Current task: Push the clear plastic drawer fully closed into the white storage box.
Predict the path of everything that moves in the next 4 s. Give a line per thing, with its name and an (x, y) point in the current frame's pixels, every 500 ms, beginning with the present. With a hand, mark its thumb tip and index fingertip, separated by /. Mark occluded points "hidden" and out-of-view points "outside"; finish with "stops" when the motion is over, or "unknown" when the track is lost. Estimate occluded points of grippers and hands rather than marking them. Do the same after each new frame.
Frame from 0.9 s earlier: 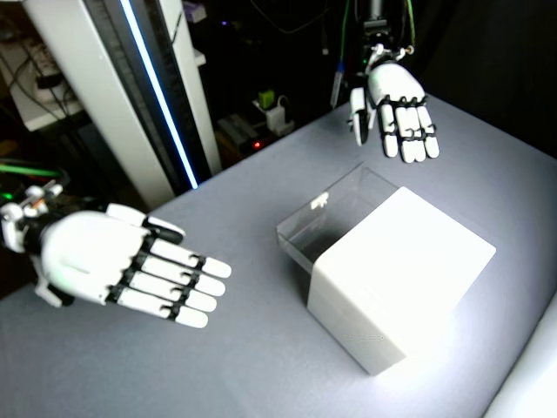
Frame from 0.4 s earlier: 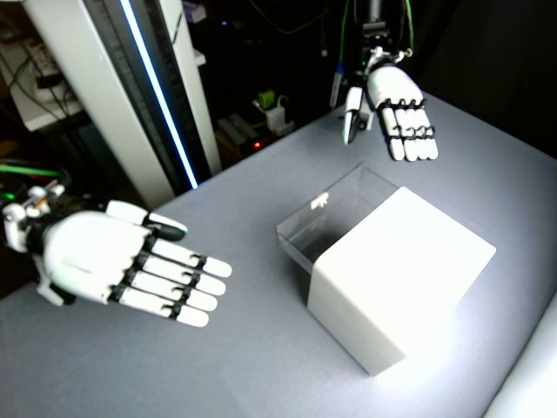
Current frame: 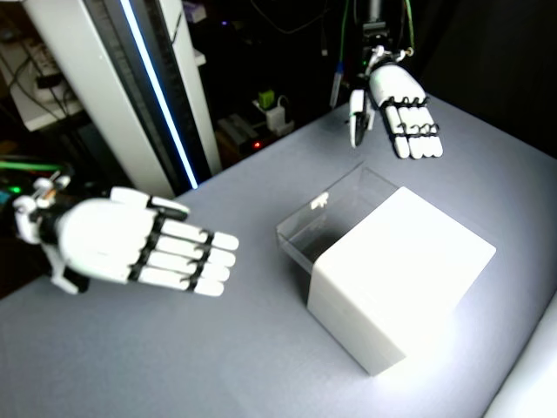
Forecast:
clear plastic drawer: (350, 230) (350, 230) (350, 230) (353, 232) (362, 239) (386, 259) (392, 263) stops
left robot hand: (189, 212)/(238, 244) (216, 185)/(270, 203) (244, 170)/(302, 179) (257, 169)/(316, 178) (257, 173)/(327, 176) (262, 184)/(343, 192) (254, 182)/(331, 192) (241, 175)/(311, 186) (231, 171)/(295, 181)
right robot hand: (354, 147)/(404, 157) (361, 145)/(411, 152) (376, 146)/(416, 150) (372, 146)/(416, 151) (376, 145)/(417, 151) (378, 145)/(416, 151) (377, 144)/(417, 147) (374, 141)/(419, 143) (372, 139)/(420, 140)

